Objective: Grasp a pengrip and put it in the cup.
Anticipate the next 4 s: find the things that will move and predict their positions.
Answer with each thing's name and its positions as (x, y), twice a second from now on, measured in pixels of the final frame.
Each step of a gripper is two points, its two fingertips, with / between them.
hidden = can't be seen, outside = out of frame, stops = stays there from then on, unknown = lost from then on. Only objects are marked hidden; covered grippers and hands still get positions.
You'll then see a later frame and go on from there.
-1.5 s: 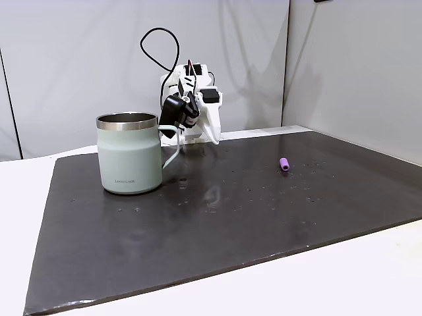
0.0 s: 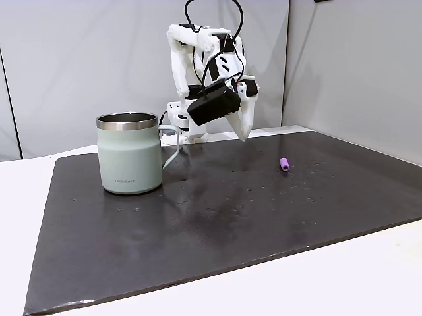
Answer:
purple pen grip: (284, 164) (284, 164) (284, 164) (284, 164) (284, 164) (278, 158) (255, 134) (179, 95) (131, 90)
white robot gripper: (242, 140)/(245, 140) (256, 145)/(259, 144) (271, 147)/(288, 147) (275, 157)/(293, 157) (277, 164)/(293, 163) (274, 160)/(282, 159) (252, 136)/(258, 135) (175, 95)/(184, 95) (129, 92)/(136, 93)

